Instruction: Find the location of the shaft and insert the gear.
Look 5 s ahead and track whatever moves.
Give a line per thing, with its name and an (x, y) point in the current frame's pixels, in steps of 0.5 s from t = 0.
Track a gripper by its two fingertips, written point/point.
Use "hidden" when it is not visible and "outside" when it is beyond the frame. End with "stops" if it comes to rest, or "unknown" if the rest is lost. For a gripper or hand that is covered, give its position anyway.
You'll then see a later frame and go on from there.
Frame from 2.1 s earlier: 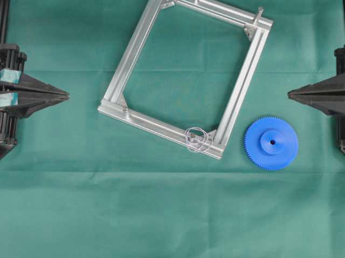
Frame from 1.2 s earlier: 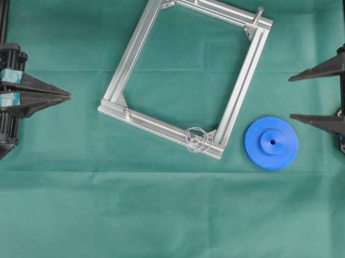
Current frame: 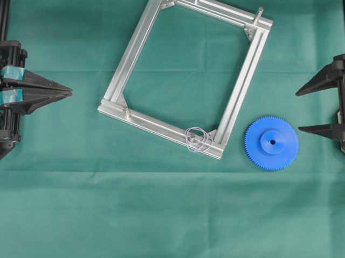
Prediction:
blue plastic gear: (271, 143) (271, 143) (271, 143) (271, 143) (271, 143) (271, 143) (272, 143) (272, 143) (269, 140) (262, 137) (227, 139)
robot's right gripper: (297, 134)/(297, 94) (290, 139)/(290, 100) (281, 150)/(283, 114) (277, 155)/(279, 121) (270, 158)/(273, 125) (269, 159)/(273, 126) (268, 160)/(272, 128) (269, 157)/(273, 132) (268, 155)/(272, 129) (259, 151)/(263, 123) (218, 154)/(223, 126)

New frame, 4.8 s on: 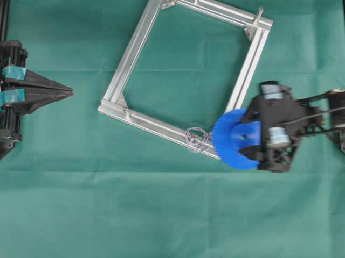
blue plastic gear: (242, 139) (208, 140) (200, 137) (196, 141) (189, 153) (185, 147) (187, 133) (193, 126) (195, 136) (192, 139) (191, 136)
robot's right gripper: (238, 153)/(242, 125) (201, 153)/(207, 125) (194, 149)/(200, 122) (190, 150)/(196, 123) (182, 168)/(187, 140) (176, 158)/(181, 130) (176, 139)/(183, 112) (191, 138)/(198, 112) (190, 151)/(196, 123) (184, 160)/(189, 132) (183, 144)/(189, 116)

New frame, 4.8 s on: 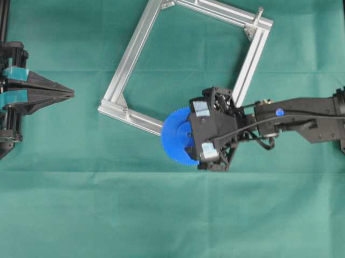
blue plastic gear: (190, 136) (191, 135) (192, 135) (192, 135) (193, 136) (193, 139) (192, 143) (192, 141) (192, 139) stops
robot's right gripper: (183, 149)/(189, 122) (183, 143)/(189, 115) (186, 153)/(193, 126) (185, 153)/(191, 126) (186, 156)/(191, 128) (189, 157)/(192, 129) (187, 163)/(189, 135) (187, 155)/(189, 127) (188, 154)/(190, 126) (188, 149)/(191, 122) (188, 150)/(190, 122)

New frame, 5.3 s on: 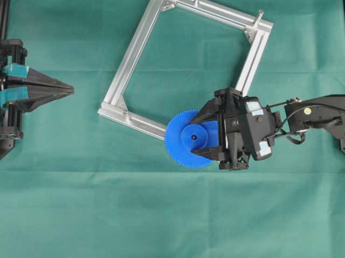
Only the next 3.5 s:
robot's right gripper: (191, 151)/(193, 123) (191, 150)/(193, 123) (193, 148)/(195, 121) (195, 148)/(199, 122) (194, 149)/(197, 122) (185, 148)/(189, 116) (185, 148)/(189, 116) (200, 147)/(203, 114)

